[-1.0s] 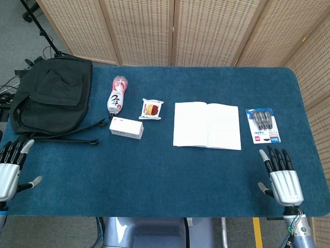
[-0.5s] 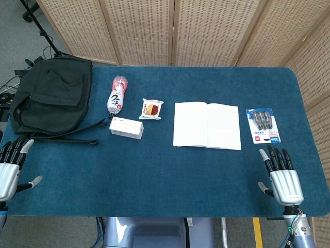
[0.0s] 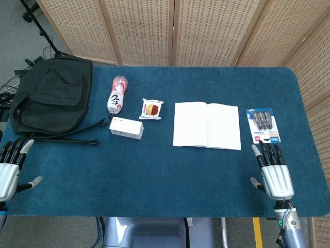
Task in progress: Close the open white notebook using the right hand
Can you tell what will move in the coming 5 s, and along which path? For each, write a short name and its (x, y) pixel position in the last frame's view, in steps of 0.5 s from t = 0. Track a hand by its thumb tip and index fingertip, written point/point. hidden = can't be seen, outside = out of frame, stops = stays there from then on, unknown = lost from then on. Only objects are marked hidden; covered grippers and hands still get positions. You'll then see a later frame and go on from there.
white notebook with yellow stripe: (207, 126) (207, 126) (207, 126) (207, 126) (207, 126) (207, 126) (207, 126) (207, 125) (208, 125) (209, 124) (212, 121)
right robot hand: (252, 178)/(253, 146) (221, 168)/(220, 135) (202, 164)/(199, 133) (193, 158)/(189, 128) (192, 153)/(188, 122) (190, 152)/(187, 121) (191, 150)/(188, 120) (192, 149)/(190, 119) (194, 147)/(193, 117) (196, 145)/(196, 117) (201, 143)/(205, 115)

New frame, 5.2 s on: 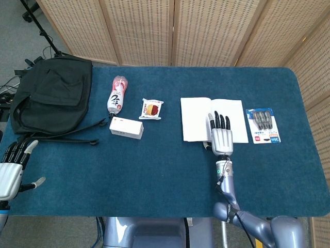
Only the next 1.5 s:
white notebook with yellow stripe: (214, 120) (227, 118) (230, 117) (230, 118)
right robot hand: (204, 142)/(210, 114) (214, 133)/(220, 111) (230, 126)/(238, 103) (249, 126)/(261, 101)

